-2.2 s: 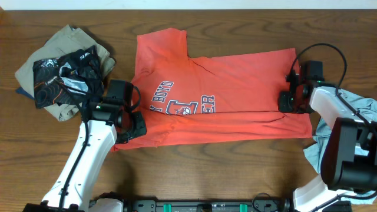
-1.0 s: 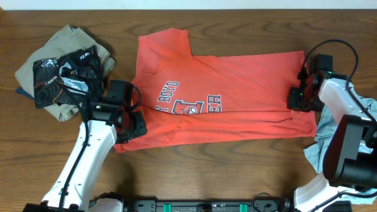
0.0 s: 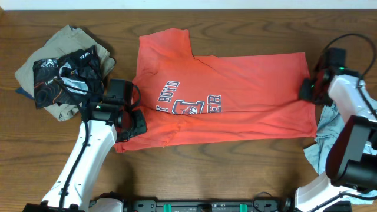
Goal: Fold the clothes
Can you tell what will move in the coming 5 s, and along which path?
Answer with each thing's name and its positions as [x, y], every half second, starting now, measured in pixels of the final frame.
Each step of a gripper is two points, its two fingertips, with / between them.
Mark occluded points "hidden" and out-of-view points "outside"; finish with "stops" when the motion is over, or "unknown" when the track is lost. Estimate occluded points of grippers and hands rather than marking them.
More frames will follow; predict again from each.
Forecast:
red t-shirt: [216, 97] [216, 97] [216, 97] [216, 97] [216, 97] [216, 97] [216, 97] [216, 97] [216, 103] [216, 117] [215, 119]
robot's left gripper: [131, 129]/[142, 126] [131, 128]/[143, 124] [144, 131]/[157, 128] [160, 142]/[170, 142] [162, 137]/[164, 137] [169, 95]/[171, 95] [123, 114]/[140, 110] [122, 144]/[137, 136] [130, 151]/[131, 150] [121, 159]/[124, 157] [121, 129]/[131, 123]
robot's right gripper: [309, 96]/[311, 96] [310, 103]/[315, 105] [293, 116]/[297, 118] [290, 122]/[294, 124] [290, 122]/[294, 124] [290, 122]/[294, 123] [296, 128]/[302, 130] [300, 133]/[311, 139] [305, 144]/[305, 144] [310, 149]/[315, 152] [318, 112]/[320, 113]

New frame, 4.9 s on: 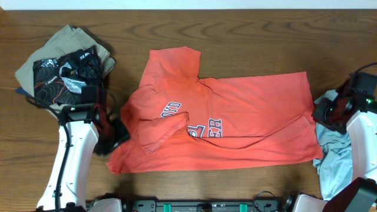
red t-shirt: [215, 119] [215, 119] [215, 119] [215, 119] [215, 119] [215, 119] [214, 120] [214, 120] [213, 120] [214, 129] [215, 142]
robot's left gripper: [117, 143]/[128, 135] [138, 105]/[148, 101] [145, 93]/[157, 89] [146, 74]/[161, 71] [142, 68]/[158, 66] [160, 67]/[160, 67] [149, 61]/[149, 61] [147, 70]/[148, 70] [143, 68]/[144, 68] [132, 94]/[132, 94] [131, 121]/[131, 121]
robot's right gripper: [318, 115]/[322, 117] [316, 118]/[316, 118] [347, 127]/[351, 131] [317, 90]/[327, 97] [298, 90]/[308, 95] [299, 90]/[310, 95] [302, 77]/[314, 81] [297, 74]/[308, 79] [297, 77]/[297, 77] [317, 98]/[317, 98] [327, 125]/[327, 125]

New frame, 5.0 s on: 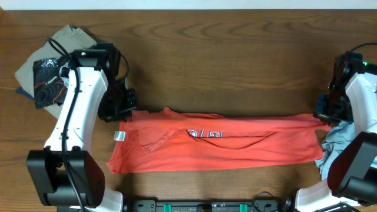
red t-shirt: [215, 142] [215, 143] [213, 145] [213, 145] [213, 145] [213, 145] [213, 145] [213, 145] [213, 145] [213, 142] [214, 129]
robot's left gripper: [131, 121]/[131, 121] [131, 143]/[132, 143] [125, 150]/[127, 150] [123, 147]/[135, 143] [143, 127]/[159, 124] [153, 118]/[169, 114] [167, 117]/[167, 117] [176, 137]/[176, 137] [188, 145]/[202, 145] [160, 135]/[176, 132] [155, 141]/[169, 137]
robot's right gripper: [327, 125]/[327, 125] [327, 132]/[327, 132] [323, 142]/[333, 145] [307, 132]/[322, 138] [297, 138]/[313, 144] [303, 137]/[309, 140] [304, 137]/[309, 139] [304, 137]/[309, 139] [304, 137]/[309, 139] [304, 137]/[309, 139] [305, 134]/[308, 135]

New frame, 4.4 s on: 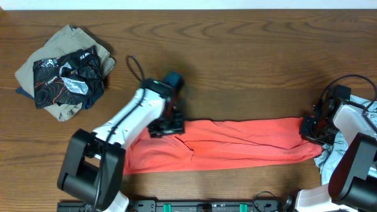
red t-shirt: [213, 145] [214, 132] [214, 119] [214, 116] [214, 115] [214, 115] [214, 116] [208, 116] [201, 116] [197, 115] [195, 115]
robot's left gripper: [164, 136]/[181, 134] [155, 143]/[170, 140] [153, 109]/[166, 104] [150, 110]/[164, 106] [146, 110]/[161, 105] [146, 112]/[161, 107] [145, 114]/[160, 109] [144, 120]/[159, 115] stops
robot's right gripper: [304, 137]/[309, 139] [305, 136]/[308, 137] [304, 116]/[307, 118] [298, 110]/[308, 115] [307, 113]/[323, 118] [303, 112]/[318, 117] [308, 115]/[308, 115] [310, 107]/[310, 107] [263, 110]/[263, 110] [239, 110]/[239, 110] [221, 110]/[230, 110]

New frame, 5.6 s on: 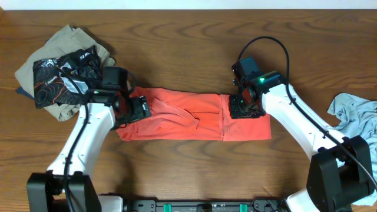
red t-shirt: [193, 115] [194, 115] [191, 115] [180, 115] [201, 117] [207, 116] stops
robot's left gripper: [123, 118]/[147, 110] [126, 119]/[145, 112] [140, 116]/[141, 116] [122, 100]/[123, 99] [199, 105]/[199, 105] [230, 114]/[231, 114] [213, 108]/[227, 109] [147, 90]/[160, 84] [144, 92]/[157, 85] stops
robot's right gripper: [233, 113]/[243, 113] [234, 116]/[245, 116] [239, 115]/[250, 116] [273, 110]/[285, 112] [278, 110]/[290, 113] [277, 111]/[288, 113] [269, 111]/[281, 113] [216, 110]/[224, 107] [222, 107]/[230, 105] [258, 108]/[266, 109] [210, 123]/[218, 121]

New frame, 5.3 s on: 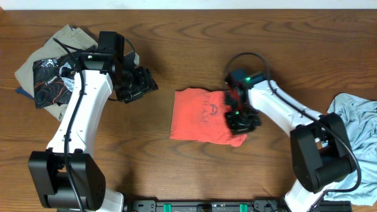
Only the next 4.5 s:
red t-shirt: [208, 117] [208, 117] [208, 117] [201, 117] [205, 116] [207, 115] [208, 117] [172, 93] [101, 75] [71, 73]
robot's left gripper: [144, 93]/[158, 87] [160, 75]/[175, 75] [173, 91]/[186, 92] [164, 118]/[170, 118] [156, 108]/[175, 106] [176, 91]/[195, 92] [206, 106]/[207, 106] [166, 77]/[167, 77] [65, 49]/[67, 48] [31, 68]/[53, 51]
robot's right gripper: [237, 135]/[244, 134] [245, 127]/[252, 128] [225, 131]/[233, 131] [232, 118]/[238, 118] [241, 103]/[253, 101] [249, 104]/[264, 102] [252, 107]/[267, 105] [259, 108]/[274, 107] stops

